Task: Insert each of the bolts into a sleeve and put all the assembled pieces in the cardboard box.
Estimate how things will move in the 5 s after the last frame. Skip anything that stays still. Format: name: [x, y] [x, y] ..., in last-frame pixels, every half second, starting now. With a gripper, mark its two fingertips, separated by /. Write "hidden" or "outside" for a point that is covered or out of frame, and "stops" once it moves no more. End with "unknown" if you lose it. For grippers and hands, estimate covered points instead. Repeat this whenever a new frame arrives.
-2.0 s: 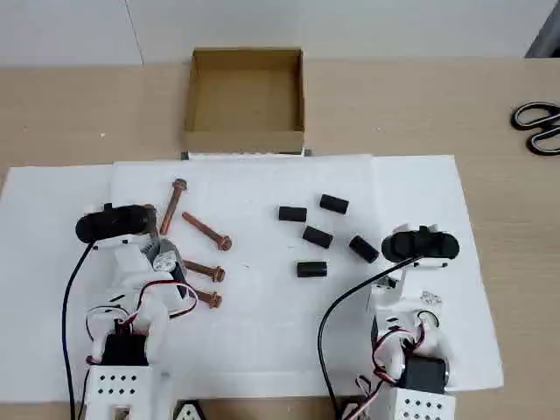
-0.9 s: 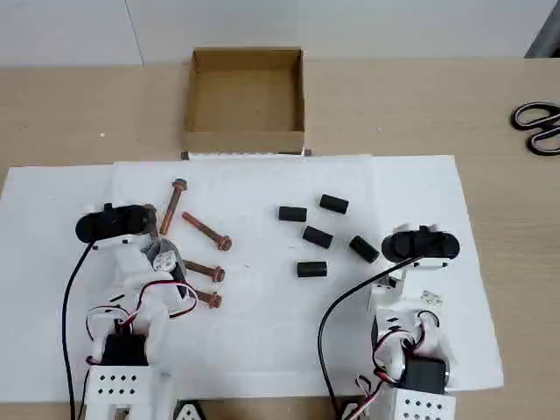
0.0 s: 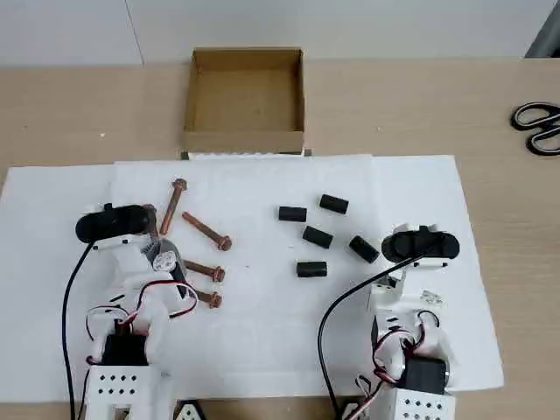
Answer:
left gripper: [154, 239]/[161, 238] [154, 239]/[161, 238] [154, 239]/[161, 238] [154, 239]/[161, 238] [154, 239]/[161, 238] [158, 231]/[165, 230] [162, 223]/[169, 221] [161, 227]/[168, 227] [158, 234]/[166, 236] [155, 236]/[163, 238] [151, 237]/[159, 239]
right gripper: [385, 275]/[392, 273] [385, 275]/[392, 273] [385, 275]/[392, 273] [385, 275]/[392, 273] [385, 275]/[392, 273] [385, 266]/[392, 264] [384, 256]/[391, 256] [389, 248]/[397, 248] [396, 240]/[403, 240] [384, 248]/[393, 245] [372, 256]/[382, 250]

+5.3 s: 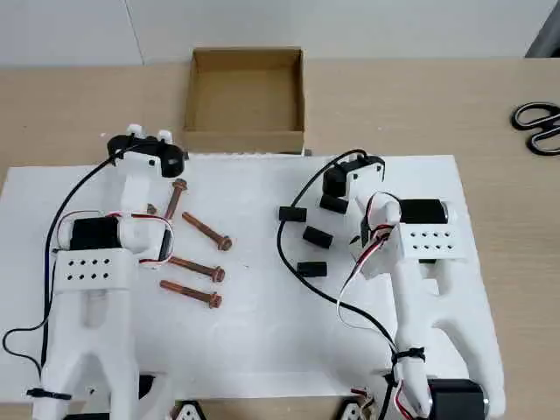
black sleeve: [363, 249] [363, 249] hidden hidden hidden hidden hidden hidden [396, 259] stops
left gripper: [149, 238]/[157, 240] [148, 238]/[157, 240] [148, 238]/[157, 240] [149, 242]/[158, 244] [150, 247]/[159, 249] [151, 243]/[160, 245] [152, 227]/[165, 229] [153, 210]/[170, 213] [156, 200]/[176, 204] [161, 199]/[180, 202] [164, 197]/[183, 200]
right gripper: [365, 261]/[375, 253] [361, 260]/[375, 247] [357, 258]/[373, 243] [357, 256]/[371, 242] [359, 255]/[370, 242] [362, 252]/[374, 239] [372, 256]/[386, 246] [381, 259]/[397, 252] [387, 262]/[404, 255] stops

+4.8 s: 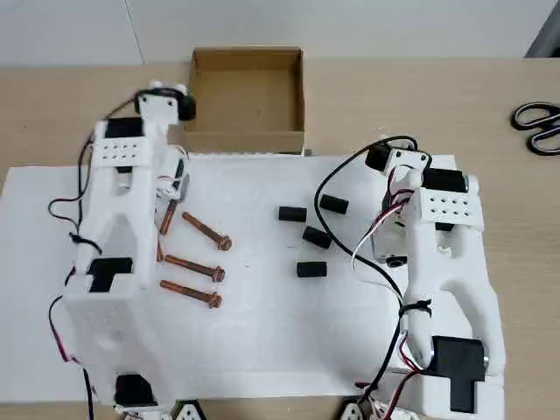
copper-colored bolt: [172, 206] [172, 206] [173, 206] [165, 191] [155, 190] [148, 198] [166, 199] [203, 203] [236, 204] [255, 203] [260, 210]
black sleeve: [396, 259] [396, 259] [396, 261] [397, 250] [395, 225] [390, 220] [353, 230] [318, 234] hidden hidden hidden
left gripper: [163, 196]/[182, 199] [166, 198]/[185, 201] [172, 196]/[180, 199] [164, 180]/[172, 183] [152, 177]/[162, 179] [143, 182]/[153, 182] [156, 183]/[167, 180] [191, 187]/[202, 181] [225, 188]/[236, 182] [243, 188]/[255, 181] [249, 195]/[261, 189]
right gripper: [387, 262]/[404, 255] [387, 262]/[404, 255] [387, 263]/[404, 257] [388, 253]/[406, 247] [386, 228]/[404, 223] [380, 224]/[400, 219] [343, 235]/[362, 229] [297, 246]/[315, 236] [274, 262]/[292, 250] stops

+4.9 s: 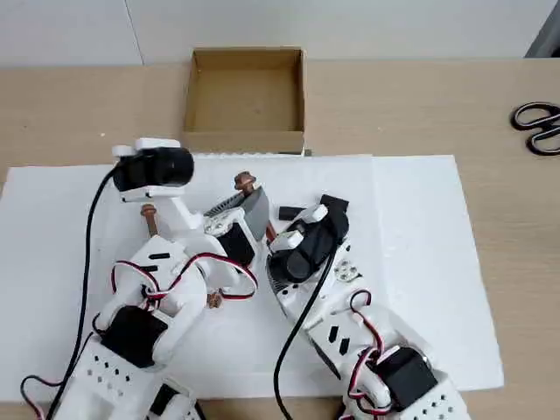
copper-colored bolt: [259, 208] [263, 219] [268, 230] [276, 238] [287, 239] [294, 237] [301, 235] [290, 191] [266, 110] [268, 85] [271, 83]
black sleeve: hidden hidden hidden hidden [288, 241] [294, 237] [301, 234] [289, 189] [265, 108] [267, 83] [270, 81]
left gripper: [248, 192]/[260, 186] [252, 206]/[266, 201] [256, 219]/[272, 215] [259, 229]/[277, 232] [245, 235]/[264, 244] [207, 240]/[225, 246] [169, 245]/[186, 247] [146, 248]/[162, 249] stops
right gripper: [271, 260]/[289, 248] [271, 260]/[288, 248] [271, 260]/[288, 248] [274, 256]/[291, 244] [280, 248]/[297, 237] [286, 244]/[303, 234] [292, 239]/[310, 230] [280, 195]/[298, 187] [257, 116]/[274, 108] [259, 90]/[275, 84] [265, 92]/[283, 86]

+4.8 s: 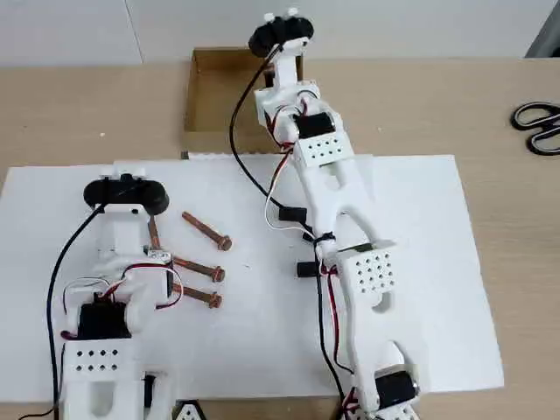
copper-colored bolt: [271, 83] hidden [278, 110] stops
black sleeve: [270, 81] hidden [278, 114] stops
right gripper: [263, 88]/[279, 83] [269, 96]/[288, 91] [277, 118]/[297, 112] [279, 134]/[298, 126] [307, 182]/[324, 171] [317, 206]/[333, 192] [328, 211]/[339, 193] stops

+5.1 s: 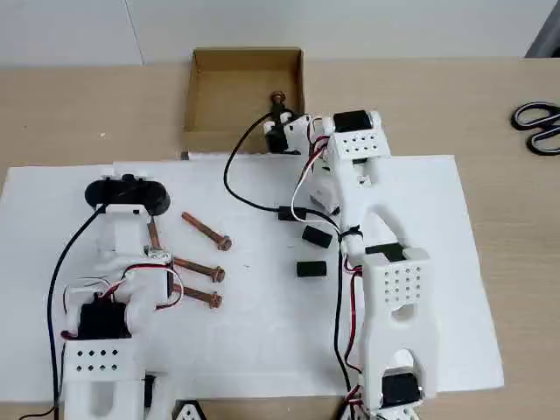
black sleeve: [333, 204] [340, 191] [352, 228] [383, 266] [391, 274] stops
left gripper: [147, 250]/[163, 251] [135, 231]/[153, 232] [139, 223]/[156, 223] [144, 223]/[162, 223] [137, 227]/[157, 225] [133, 226]/[155, 224] [135, 224]/[157, 222] [137, 220]/[159, 218] [137, 215]/[159, 213] [138, 219]/[160, 217] [140, 225]/[161, 222]
right gripper: [329, 211]/[337, 197] [334, 197]/[345, 184] [345, 233]/[360, 223] [375, 268]/[392, 261] [383, 275]/[400, 269] stops

